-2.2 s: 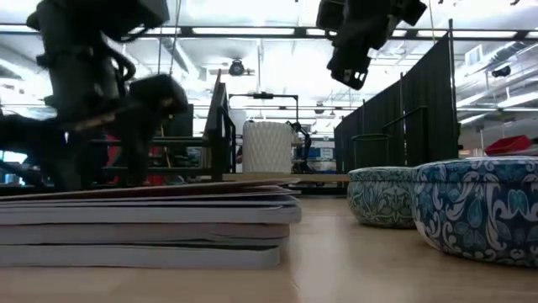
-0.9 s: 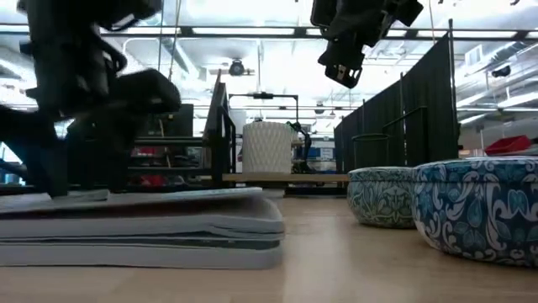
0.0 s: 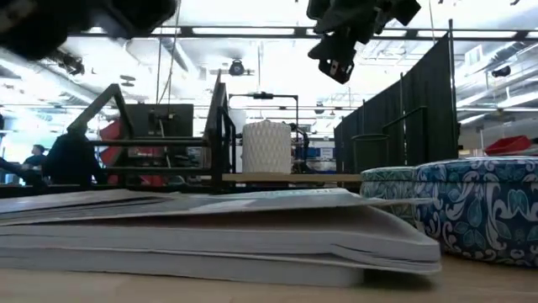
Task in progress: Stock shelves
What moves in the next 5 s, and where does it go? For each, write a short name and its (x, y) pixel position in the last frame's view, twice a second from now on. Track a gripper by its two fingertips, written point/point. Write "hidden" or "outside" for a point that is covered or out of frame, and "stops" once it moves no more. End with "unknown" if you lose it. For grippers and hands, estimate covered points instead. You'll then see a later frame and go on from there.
pink-covered book: (82, 202) (82, 202) (82, 202) (82, 202) (87, 202) (111, 200) (128, 199) (136, 199) (143, 200) (149, 200) (151, 199)
gray Yellowstone book: (206, 224) (206, 224) (206, 224) (206, 224) (206, 224) (206, 224) (206, 224) (209, 225) (226, 230) (236, 233) (238, 234)
teal Acadia book: (168, 263) (168, 263) (168, 263) (168, 263) (168, 263) (168, 263) (168, 263) (172, 265) (193, 278) (207, 287) (208, 288)
left gripper: outside outside outside outside outside (67, 210)/(98, 201) (2, 208)/(34, 207) (37, 203)/(50, 202) (31, 207)/(50, 206) (48, 208)/(77, 203) (80, 209)/(125, 193)
right gripper: (314, 31)/(308, 56) (303, 19)/(298, 45) (301, 22)/(298, 48) (300, 26)/(298, 52) (295, 32)/(294, 57) (275, 47)/(277, 70) (229, 154)/(237, 157) (217, 190)/(224, 187) (224, 192)/(231, 189) (236, 190)/(242, 187) (241, 188)/(248, 185)

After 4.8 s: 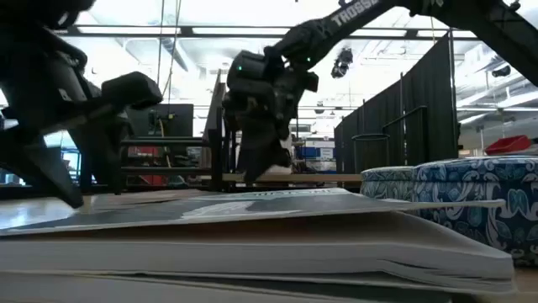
pink-covered book: (151, 199) (151, 199) (175, 197) (210, 187) (230, 176) (233, 172) (237, 169) (230, 185) (230, 186) (227, 190) (231, 186)
gray Yellowstone book: (238, 234) (238, 234) (247, 236) stops
teal Acadia book: (208, 288) (208, 288) (216, 292) stops
left gripper: (79, 207)/(117, 194) (82, 211)/(136, 190) (115, 204)/(159, 185) (154, 182)/(182, 167) (178, 174)/(192, 162) (184, 174)/(191, 164) (184, 176)/(190, 169) (185, 169)/(192, 164) (182, 169)/(193, 164) (147, 205)/(194, 171) (178, 197)/(197, 172)
right gripper: (246, 184)/(251, 181) (233, 194)/(244, 191) (236, 195)/(250, 192) (260, 194)/(270, 190) (274, 183)/(279, 179) (270, 169)/(276, 168) (282, 175)/(288, 173) (297, 179)/(303, 183) (285, 186)/(303, 185) (278, 185)/(299, 183) (278, 186)/(296, 183)

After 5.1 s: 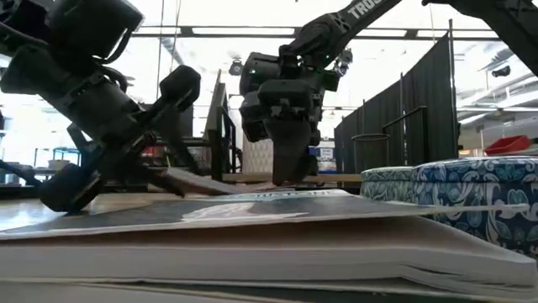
pink-covered book: (232, 185) (233, 99) (215, 23) (199, 68) (198, 118) (199, 125) stops
left gripper: (184, 195)/(198, 172) (206, 89)/(213, 79) (210, 19)/(214, 16) (188, 69)/(194, 67) (189, 113)/(195, 111) (191, 117)/(201, 115) (192, 112)/(206, 111) (193, 106)/(210, 105) (190, 91)/(203, 93) (176, 80)/(186, 80) (158, 99)/(162, 98)
right gripper: (277, 186)/(296, 183) (310, 90)/(310, 111) (324, 46)/(316, 72) stops

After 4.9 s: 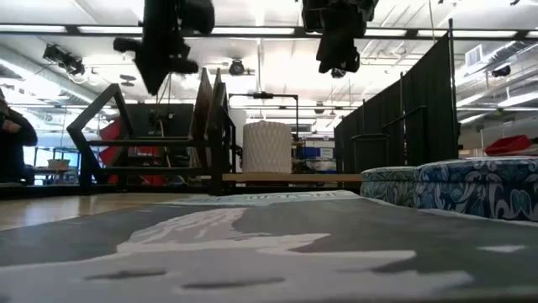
gray Yellowstone book: (256, 244) (256, 244) (256, 244) (256, 244) (256, 244) (256, 244) (256, 244) (238, 240) (147, 219) (87, 207) (80, 207)
left gripper: (152, 95)/(156, 94) (182, 115)/(186, 114) (192, 120)/(196, 118) (192, 109)/(195, 107) (182, 81)/(186, 79) outside outside (153, 148)/(194, 113) (130, 170)/(156, 158) (76, 178)/(103, 179) (8, 183)/(53, 182)
right gripper: (327, 49)/(319, 72) (328, 39)/(322, 64) (327, 39)/(321, 64) (325, 38)/(319, 63) (324, 37)/(318, 62) (315, 49)/(307, 71) (309, 79)/(299, 101) (298, 120)/(293, 140) (293, 96)/(290, 118) (286, 82)/(286, 108) (276, 87)/(278, 116)

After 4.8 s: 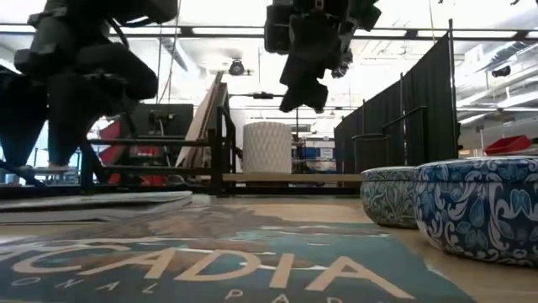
gray Yellowstone book: (80, 207) (87, 207) (124, 208) (177, 207) (223, 203) (271, 193) (309, 166) (290, 114) (233, 45) (192, 35) (182, 101)
teal Acadia book: (214, 257) (225, 257) (276, 259) (316, 259) (377, 258) (412, 258) stops
blue floral tin: (491, 210) (495, 210) (515, 206) (533, 204) hidden hidden hidden hidden hidden hidden hidden
green patterned tin: (404, 197) (411, 197) (447, 197) (484, 198) hidden hidden hidden hidden hidden hidden hidden
left gripper: (17, 171)/(59, 170) (11, 197)/(61, 193) (68, 204)/(126, 191) (126, 202)/(173, 187) (165, 197)/(210, 181) (195, 183)/(230, 174) (233, 147)/(248, 141) outside outside outside (182, 73)/(187, 71)
right gripper: (282, 82)/(282, 111) (271, 95)/(276, 125) (278, 123)/(285, 149) (294, 173)/(307, 187) (270, 179)/(294, 186) (260, 172)/(282, 179) (256, 131)/(271, 140) (275, 84)/(284, 95) (310, 32)/(313, 46) (331, 1)/(329, 16) (332, 0)/(328, 14)

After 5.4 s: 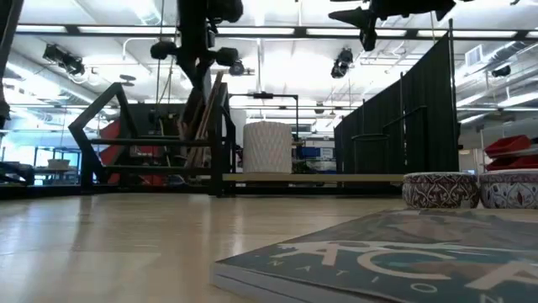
left gripper: (198, 93)/(204, 91) (197, 98)/(208, 98) (199, 99)/(205, 98) (203, 92)/(208, 91) (203, 98)/(210, 98) (200, 91)/(212, 93) (200, 79)/(214, 82) (202, 73)/(214, 77) (209, 62)/(217, 64) (218, 22)/(230, 21) (235, 9)/(250, 3)

